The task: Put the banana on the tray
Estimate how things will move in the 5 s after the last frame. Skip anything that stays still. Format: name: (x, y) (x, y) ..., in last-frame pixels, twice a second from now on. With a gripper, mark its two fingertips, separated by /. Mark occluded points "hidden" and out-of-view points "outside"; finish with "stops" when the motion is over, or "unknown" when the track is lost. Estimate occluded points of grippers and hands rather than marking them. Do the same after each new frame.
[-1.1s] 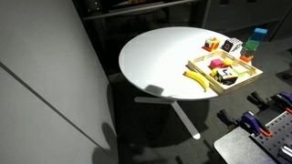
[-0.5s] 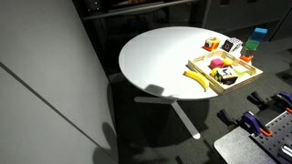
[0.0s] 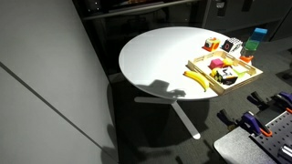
black robot gripper: (220, 16)/(245, 12) (214, 23)/(236, 18) (209, 29)/(229, 23) (207, 36)/(226, 29) (204, 49)/(219, 42) (202, 61)/(214, 54) (198, 69)/(210, 62) (194, 73)/(205, 66) (192, 75)/(202, 68) (191, 76)/(201, 69) (188, 77)/(199, 69)

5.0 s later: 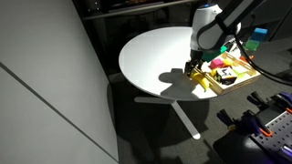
yellow banana: (198, 78) (198, 78) (198, 78) (198, 78) (198, 79) (198, 79) (198, 73) (203, 64) (215, 60) (220, 65) (219, 66)
black robot gripper: (188, 77)/(199, 69) (186, 76)/(196, 69) (186, 77)/(196, 70) (187, 80)/(197, 72) (190, 81)/(198, 75) (193, 79)/(197, 74) (194, 73)/(198, 68) (199, 63)/(205, 59) (211, 55)/(221, 51) (217, 49)/(235, 47) (222, 45)/(243, 43)

